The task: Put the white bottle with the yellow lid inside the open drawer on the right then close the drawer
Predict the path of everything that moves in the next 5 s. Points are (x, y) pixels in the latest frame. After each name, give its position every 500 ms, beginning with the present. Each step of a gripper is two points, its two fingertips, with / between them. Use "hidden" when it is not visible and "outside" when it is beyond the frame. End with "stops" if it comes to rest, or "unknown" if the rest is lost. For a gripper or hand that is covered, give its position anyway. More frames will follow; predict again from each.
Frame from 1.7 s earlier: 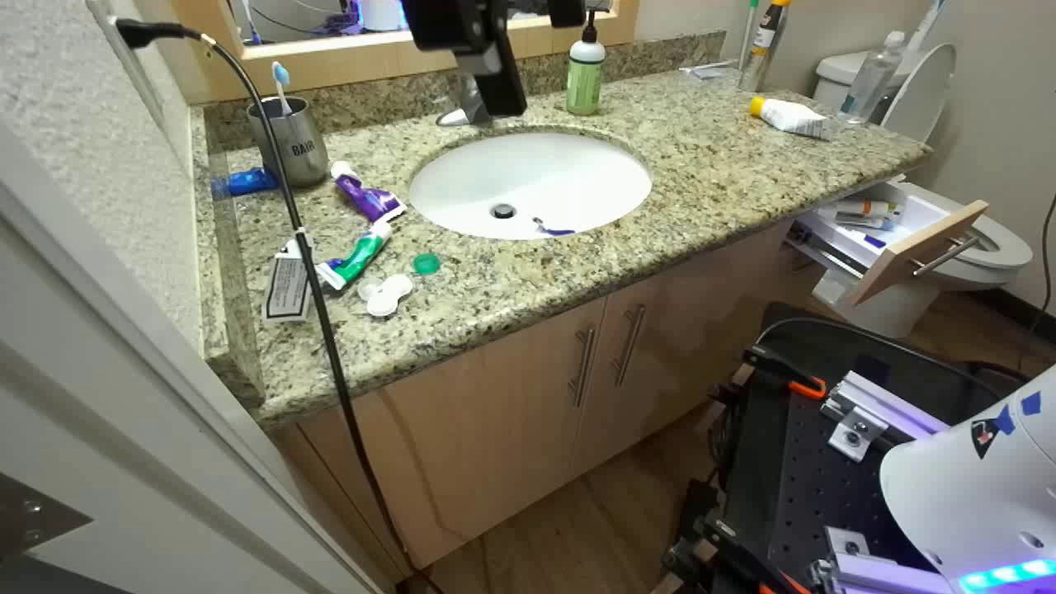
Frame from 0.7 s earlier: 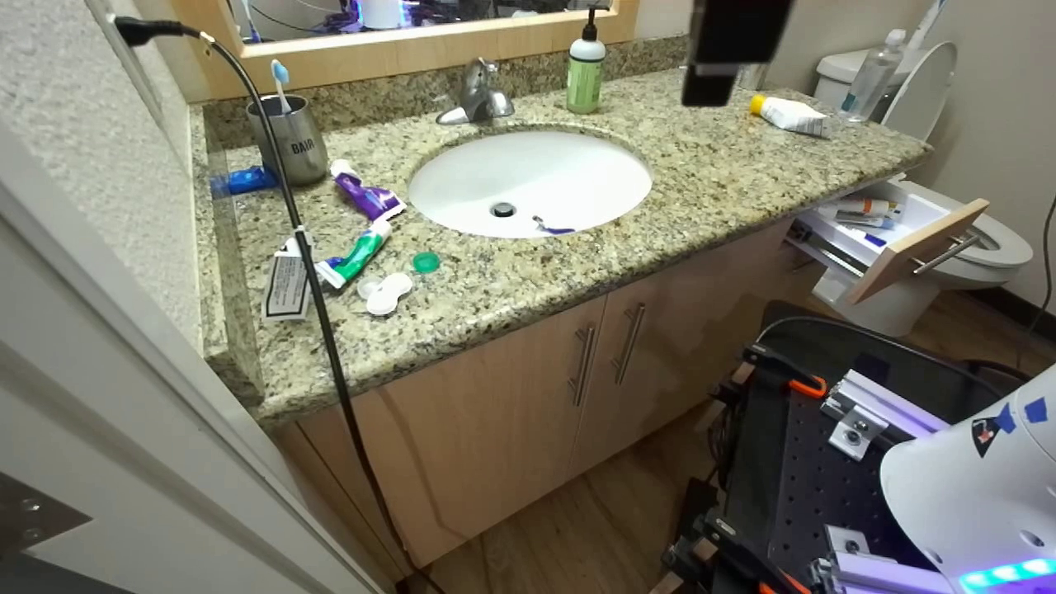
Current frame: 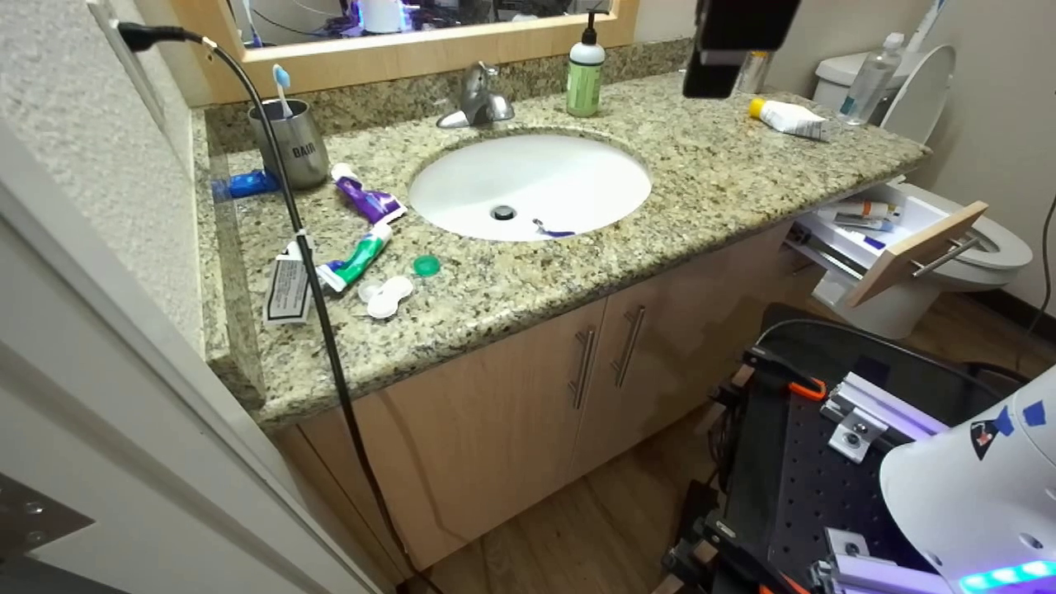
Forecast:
gripper: outside/(701, 72) outside/(701, 71) outside/(672, 31) outside outside outside outside outside outside outside/(762, 12) (802, 27)/(758, 42)

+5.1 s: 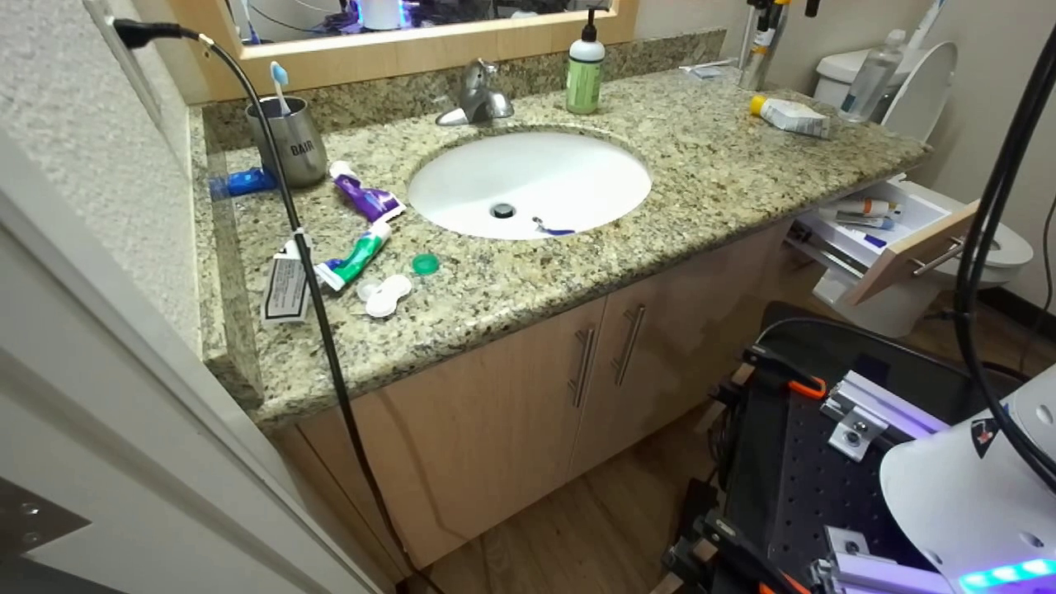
gripper: (810, 15)/(767, 30) (820, 38)/(790, 49) (817, 58)/(791, 72) (817, 44)/(805, 54) (811, 89)/(795, 93) (804, 93)/(783, 97) (772, 101)/(745, 106) (779, 102)/(752, 108) (763, 112)/(743, 113) (749, 102)/(742, 102) (743, 93)/(736, 93)

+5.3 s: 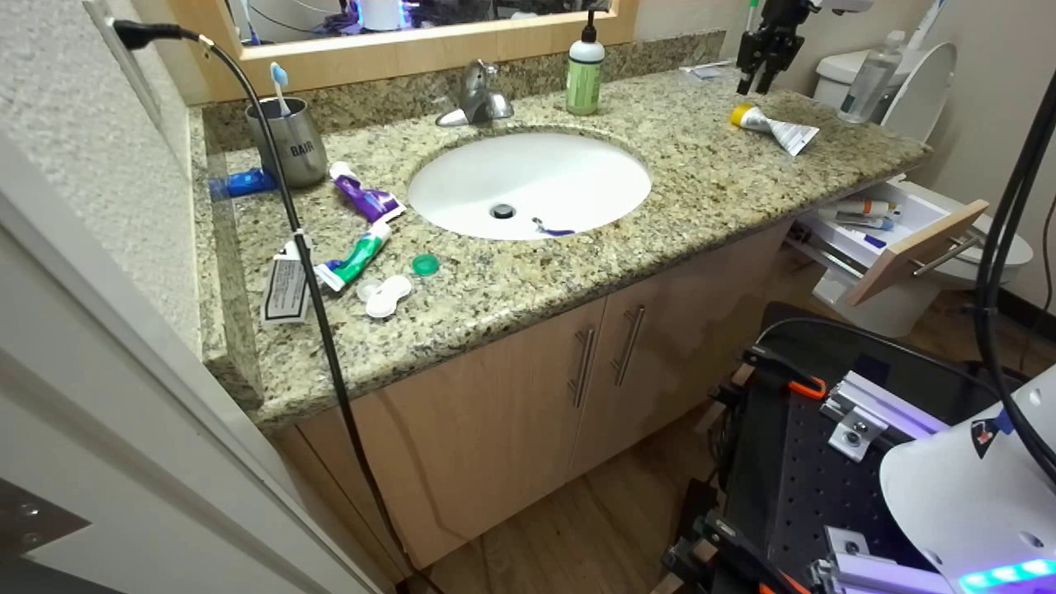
white bottle with yellow lid: (776, 129) (776, 129) (776, 128) (773, 124) (772, 107) (798, 68) (912, 24) (997, 28) (1004, 52) (1012, 76) (1027, 120)
gripper: (762, 94)/(745, 95) (787, 109)/(764, 110) (786, 125)/(768, 125) (778, 132)/(765, 133) (762, 134)/(759, 134) (784, 79)/(782, 80) (927, 33)/(925, 34) (1017, 38)/(1018, 38) (1050, 61)/(1053, 61) (1045, 64)/(1048, 64) (1049, 114)/(1053, 114)

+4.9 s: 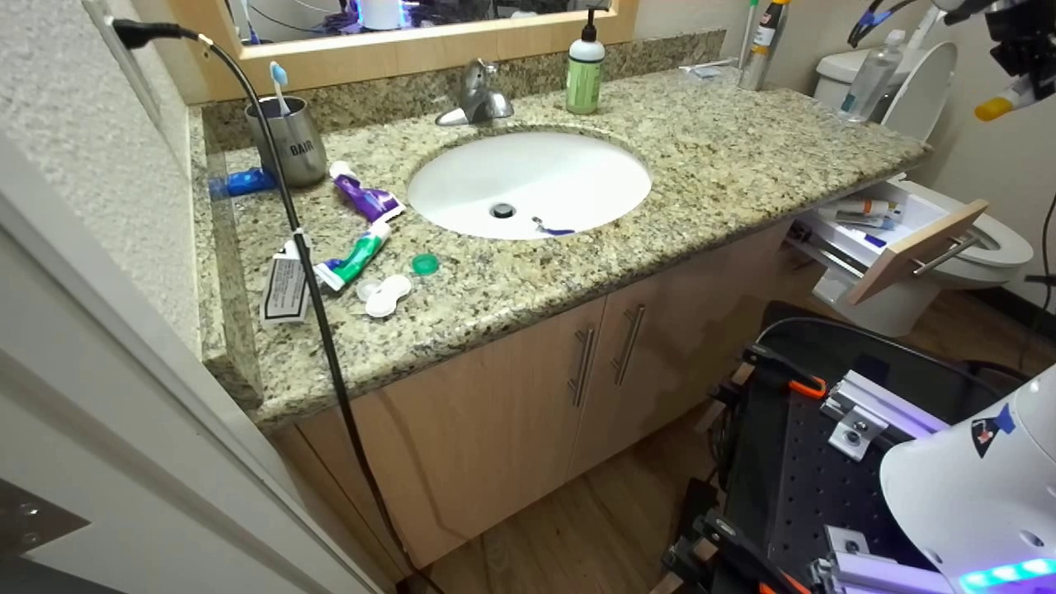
white bottle with yellow lid: (1018, 94) (1049, 186) hidden (1051, 198) (1011, 238) (947, 292) (898, 312) (877, 306) (859, 271) (845, 194) (880, 115)
gripper: (1040, 93)/(1044, 94) outside outside outside (997, 233)/(1003, 234) (937, 295)/(943, 297) (893, 322)/(898, 325) (883, 326)/(887, 329) (828, 287)/(831, 290) (806, 206)/(807, 210) (859, 111)/(859, 115)

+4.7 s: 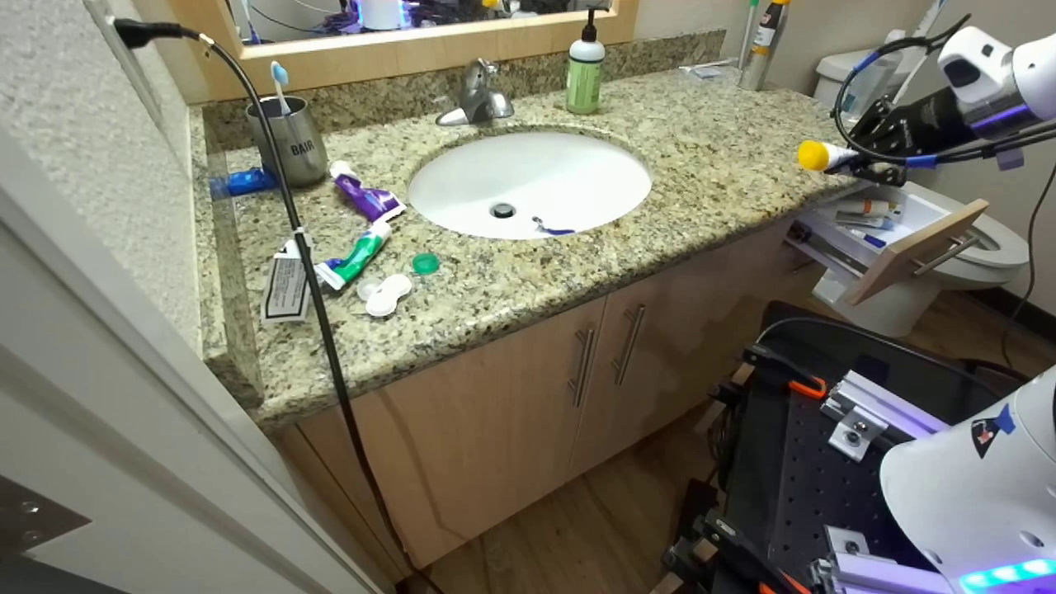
white bottle with yellow lid: (838, 158) (915, 87) (969, 155) (939, 226) (910, 224) (887, 224) (886, 231) (886, 231) (886, 231) (886, 231) hidden
wooden drawer with metal handle: (889, 238) (889, 238) (889, 238) (889, 238) (889, 238) (889, 238) (889, 238) (889, 238) (889, 238) (873, 232) (843, 221)
gripper: (825, 165)/(826, 169) (917, 87)/(917, 92) (970, 155)/(972, 160) (940, 226)/(943, 229) (897, 199)/(899, 203) (905, 180)/(916, 205) (917, 184)/(937, 224) (938, 180)/(962, 224) (919, 199)/(942, 242) (885, 201)/(897, 245) (873, 153)/(870, 200)

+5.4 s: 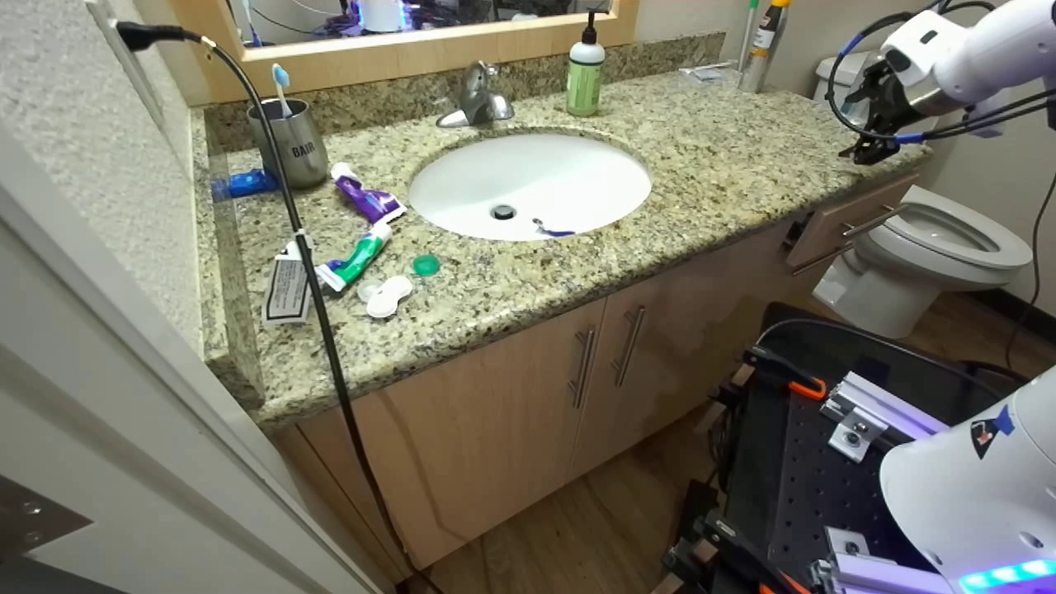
gripper: (847, 101)/(842, 151) (833, 108)/(836, 159) (892, 110)/(896, 161) (935, 165)/(952, 215) (907, 244)/(942, 286) (838, 248)/(862, 286) (836, 235)/(864, 274) (877, 136)/(908, 178) (871, 64)/(879, 117) (925, 32)/(908, 83) (923, 46)/(895, 90)

